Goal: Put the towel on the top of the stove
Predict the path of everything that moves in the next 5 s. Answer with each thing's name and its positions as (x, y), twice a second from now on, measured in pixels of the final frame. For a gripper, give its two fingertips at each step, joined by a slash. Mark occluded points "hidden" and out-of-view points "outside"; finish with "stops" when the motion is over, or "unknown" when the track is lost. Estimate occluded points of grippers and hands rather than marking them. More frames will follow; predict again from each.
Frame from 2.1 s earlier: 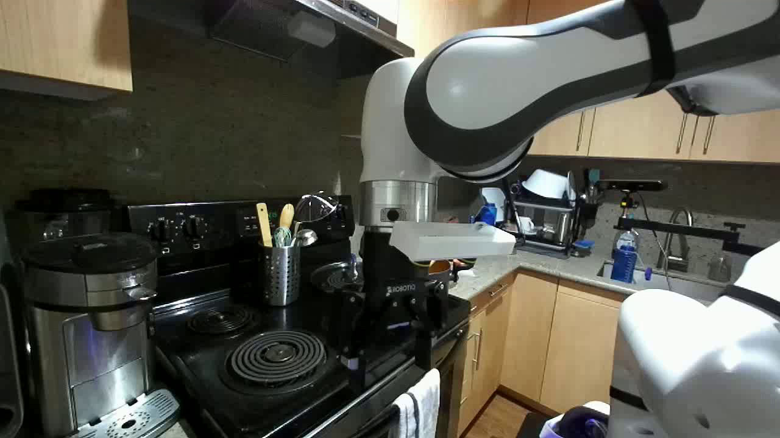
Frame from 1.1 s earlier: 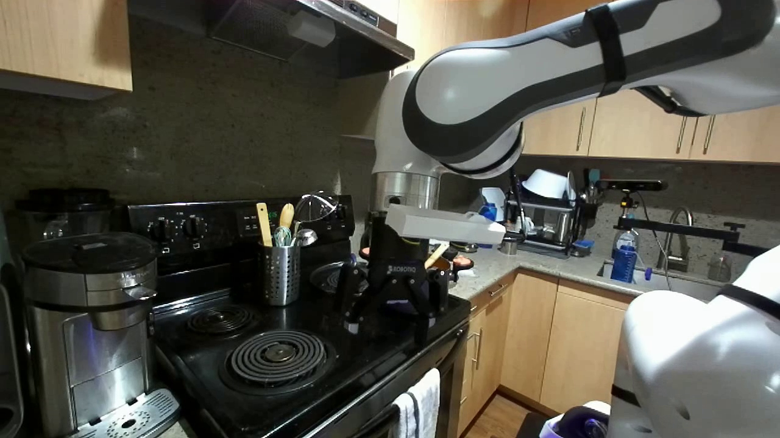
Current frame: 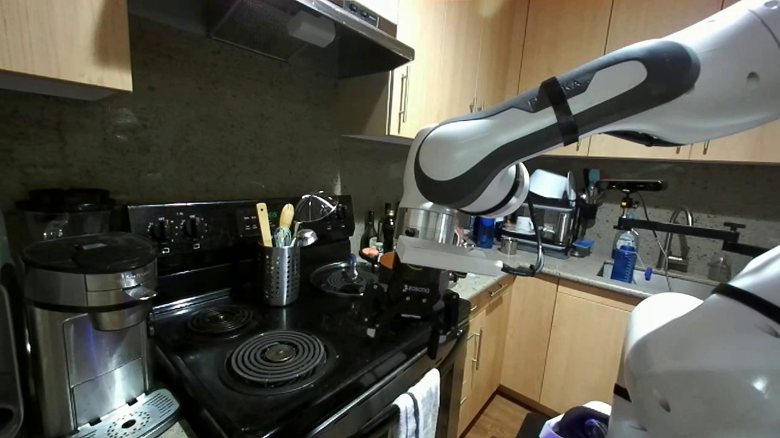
gripper: (428, 357)/(375, 353) (421, 351)/(369, 345) (420, 339)/(375, 329) (438, 349)/(396, 340) (451, 363)/(410, 355) (451, 363)/(411, 355) (456, 373)/(417, 366) (464, 385)/(426, 378) (454, 389)/(418, 379) (447, 398)/(414, 387) (428, 392)/(415, 387)

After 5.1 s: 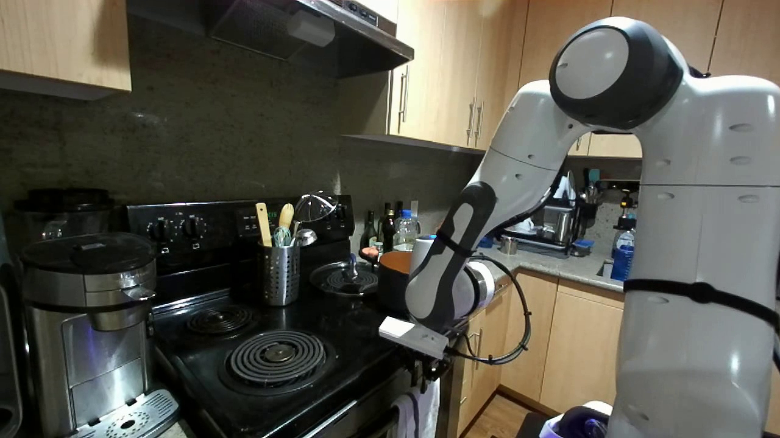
white towel with dark stripes: (419, 409) (418, 406) (413, 392) (412, 373) (409, 346) (403, 314) (397, 283) (393, 286) (384, 283) (376, 265) (372, 270)
gripper: (425, 391)/(415, 386) (416, 378)/(415, 378) (411, 348)/(410, 348) (417, 312)/(416, 312) (417, 268)/(417, 267) (410, 217)/(409, 217) (403, 205)/(403, 205) (398, 217)/(398, 217) (384, 209)/(383, 209) (380, 191)/(380, 191) (377, 204)/(376, 204)

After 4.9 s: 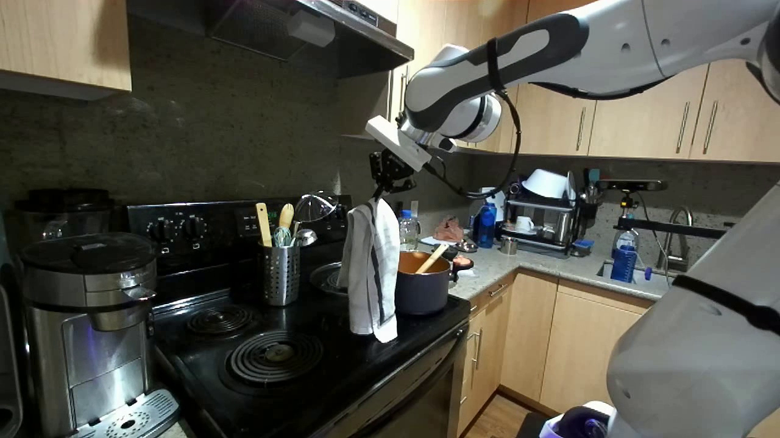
white towel with dark stripes: (372, 266) (375, 292) (375, 308) (375, 315) (374, 319) stops
gripper: (377, 200)/(377, 200) (382, 237)/(381, 237) (390, 263)/(390, 263) (396, 280)/(395, 280) (400, 291)/(400, 290) (400, 300)/(400, 299) (406, 301)/(394, 298) (407, 287)/(378, 278) (403, 264)/(373, 252) (409, 247)/(377, 231) (417, 246)/(384, 229)

